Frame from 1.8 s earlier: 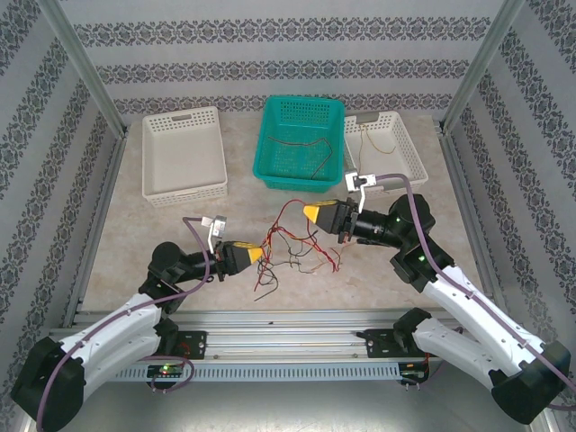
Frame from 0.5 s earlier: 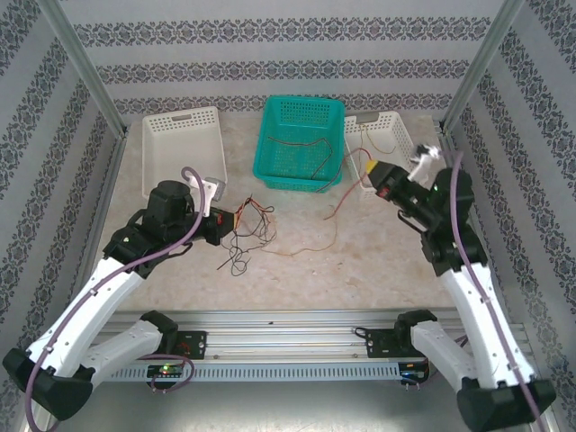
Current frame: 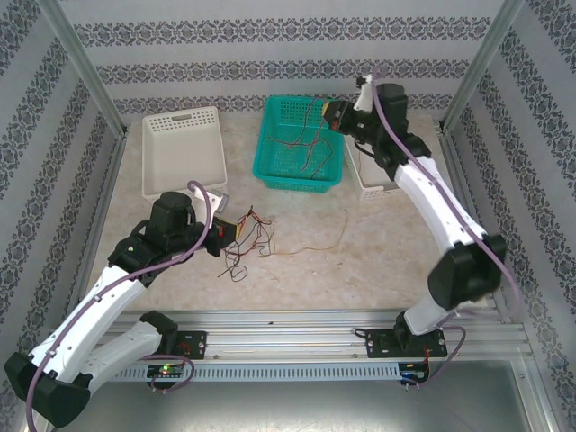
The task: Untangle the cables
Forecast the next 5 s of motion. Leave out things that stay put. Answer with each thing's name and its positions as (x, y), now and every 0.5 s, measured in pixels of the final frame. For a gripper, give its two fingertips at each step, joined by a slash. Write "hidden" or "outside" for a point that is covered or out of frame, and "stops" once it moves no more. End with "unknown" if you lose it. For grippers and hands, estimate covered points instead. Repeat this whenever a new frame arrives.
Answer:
red cable: (306, 136) (301, 152) (300, 156) stops
robot's right gripper: (326, 109)/(326, 109) (315, 135)/(315, 135) (307, 134)/(314, 135) (302, 137)/(317, 140) (283, 202)/(292, 200) (251, 253)/(259, 247) (259, 238)/(268, 236) (259, 236)/(263, 235) (282, 231)/(282, 231) (282, 231)/(290, 229) (253, 240)/(262, 234)

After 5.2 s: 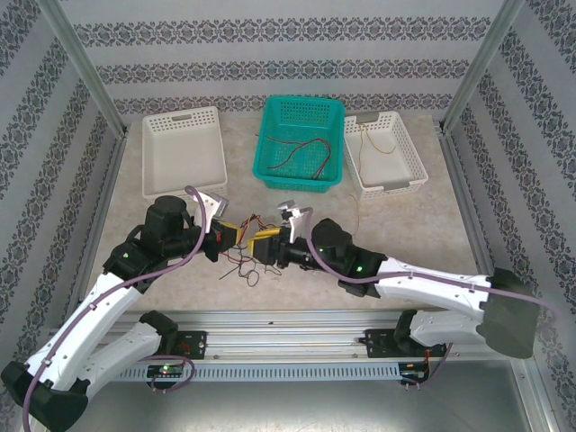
yellow cable: (304, 236) (304, 234) (304, 232) (304, 232) (304, 232) (304, 232) (304, 232) (304, 232) (316, 231) (358, 233) (409, 227)
red cable: (252, 238) (252, 239) (252, 241) (253, 243) (253, 243) (253, 243) (253, 243) (253, 243) (259, 240) (272, 232) (273, 227)
black cable: (248, 246) (249, 246) (249, 247) (249, 247) (250, 248) (250, 248) (250, 248) (250, 248) (254, 244) (254, 234) (244, 229)
black cable: (260, 251) (258, 252) (257, 252) (257, 253) (257, 253) (257, 253) (257, 253) (257, 253) (268, 249) (286, 240) (287, 233)
black cable: (252, 264) (249, 266) (247, 269) (248, 269) (248, 269) (248, 269) (248, 269) (248, 269) (257, 266) (283, 253) (296, 243)
robot's left gripper: (240, 231)/(240, 231) (241, 232)/(241, 232) (240, 231)/(240, 231) (243, 233)/(243, 233) (244, 235)/(244, 235) (245, 234)/(245, 234) (245, 234)/(245, 234) (245, 234)/(245, 234) (243, 232)/(243, 232) (236, 227)/(236, 227) (209, 217)/(209, 217)
robot's right gripper: (248, 242)/(256, 237) (238, 245)/(243, 241) (238, 243)/(238, 243) (251, 242)/(251, 242) (252, 243)/(257, 240) (248, 244)/(253, 241) (252, 239)/(256, 236) (250, 237)/(250, 237) (304, 229)/(304, 229) (394, 216)/(394, 216) (451, 219)/(451, 219)

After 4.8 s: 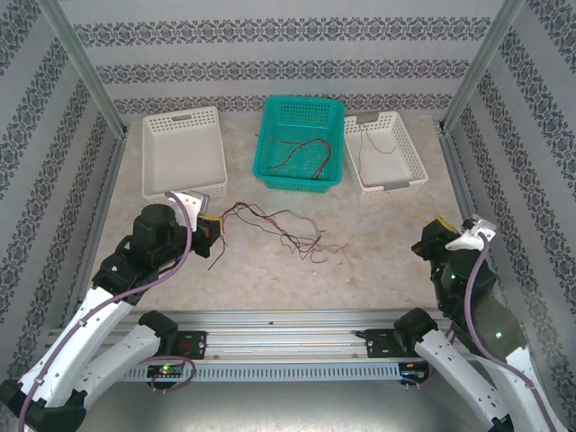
yellow cable: (396, 239) (427, 211) (459, 183) (465, 157) (401, 129) (370, 109) (385, 93) (399, 78) (428, 73) (411, 84) (389, 132)
red cable: (276, 229) (267, 224) (258, 220) stops
black cable: (248, 229) (238, 227) (229, 225) stops
black cable: (292, 234) (278, 231) (263, 229) (254, 228) stops
black cable: (303, 245) (285, 241) (267, 237) (258, 234) stops
robot's left gripper: (221, 221)/(221, 221) (202, 215)/(202, 215) (196, 216)/(196, 216) (202, 218)/(202, 218) (206, 219)/(206, 219) (207, 220)/(207, 220) (208, 220)/(208, 220) stops
robot's right gripper: (435, 218)/(435, 218) (460, 208)/(460, 208) (510, 170)/(510, 170) (477, 99)/(477, 99) (428, 60)/(428, 60) (435, 21)/(435, 21) outside outside outside outside (413, 73)/(413, 73)

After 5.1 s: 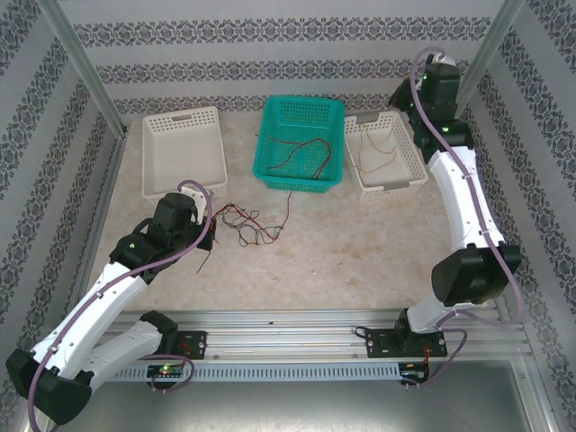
yellow cable: (383, 147) (375, 154) (373, 157) (374, 158) (377, 158) stops
black cable: (228, 227) (228, 227) (228, 227) (228, 227) (230, 228) (232, 230) (235, 232) (239, 234) stops
robot's left gripper: (212, 221)/(212, 221) (212, 221)/(212, 221) (212, 221)/(212, 221) (212, 221)/(212, 221) (212, 221)/(212, 221) (215, 223)/(215, 223) (226, 224)/(226, 224) (230, 226)/(230, 226) stops
robot's right gripper: (407, 85)/(407, 85) (389, 130)/(389, 130) (381, 143)/(381, 143) (378, 153)/(382, 156) (378, 153)/(387, 158) (353, 149)/(368, 155) (276, 217)/(288, 214) (259, 229)/(269, 222) (263, 221)/(266, 219) (286, 223)/(286, 223) (268, 244)/(274, 238)

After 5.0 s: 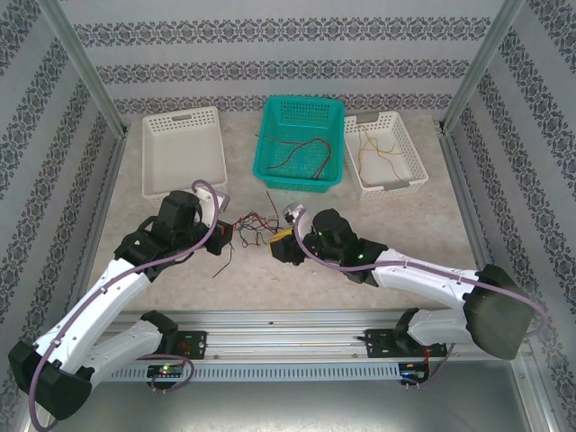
red cable: (264, 222) (263, 222) (263, 222) (264, 222) (279, 222) (295, 221) (310, 221) (348, 223) (379, 228) (392, 226) (396, 216)
black cable: (240, 236) (241, 236) (242, 236) (242, 237) (246, 235) (249, 233) (252, 231) (254, 222) (251, 217) (234, 212) (211, 214)
black cable: (257, 229) (257, 229) (257, 229) (258, 230) (265, 230) (273, 231) (281, 232) (307, 224) (324, 220) (326, 221) (333, 219)
black cable: (259, 233) (259, 233) (259, 233) (260, 233) (271, 232) (282, 232) (294, 230) (323, 219) (346, 216) (353, 208) (363, 216)
robot's left gripper: (233, 228)/(233, 228) (233, 229)/(233, 229) (234, 229)/(234, 229) (234, 229)/(234, 229) (235, 230)/(235, 230) (235, 230)/(235, 230) (230, 227)/(230, 227) (219, 226)/(219, 226) (202, 221)/(202, 221) (176, 211)/(176, 211) (162, 211)/(162, 211)
robot's right gripper: (268, 244)/(274, 238) (266, 251)/(272, 246) (269, 241)/(277, 236) (269, 238)/(279, 233) (270, 239)/(281, 233) (280, 235)/(280, 235) (331, 225)/(331, 225) (371, 231)/(371, 231) (394, 232)/(394, 232) (411, 236)/(411, 236) (417, 236)/(417, 236)

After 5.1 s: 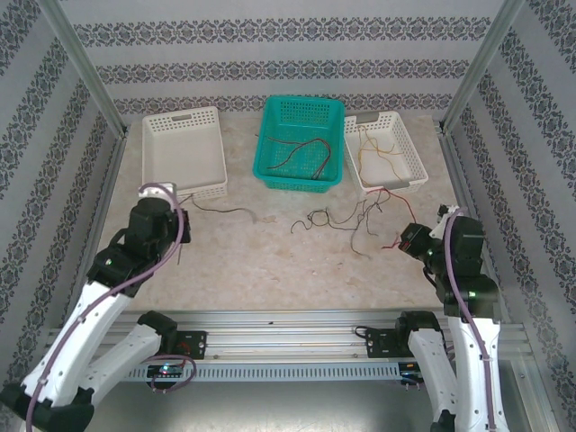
red cable: (397, 213) (361, 215) (325, 216) (316, 220) (309, 224) (308, 227) (316, 229) (338, 230) (343, 238) (340, 245) (337, 252)
black cable: (204, 215) (225, 233) (245, 249) stops
black cable: (335, 218) (319, 215) (304, 214) (297, 217) (292, 220) (289, 222) (281, 220) (244, 206) (210, 183) (195, 174) (180, 165)
black cable: (365, 219) (348, 220) (331, 220) (328, 221) (326, 223) (325, 224) (327, 223) (322, 228) (299, 239) (287, 239) (275, 240)
robot's left gripper: (178, 211)/(178, 211) (232, 218)/(238, 219) (258, 220)/(273, 225) (288, 238)/(300, 248) (284, 220)/(300, 232) (288, 217)/(295, 222) (280, 221)/(280, 221) (225, 191)/(225, 191) (192, 148)/(192, 148) (172, 123)/(172, 123) (151, 118)/(151, 118)
robot's right gripper: (408, 229)/(408, 229) (372, 207)/(372, 207) (345, 219)/(345, 219) (334, 223)/(334, 223) (325, 228)/(325, 228) (319, 231)/(319, 231) (335, 230)/(335, 230) (364, 233)/(364, 233) (366, 240)/(366, 240) (367, 251)/(367, 251) (371, 253)/(371, 253)

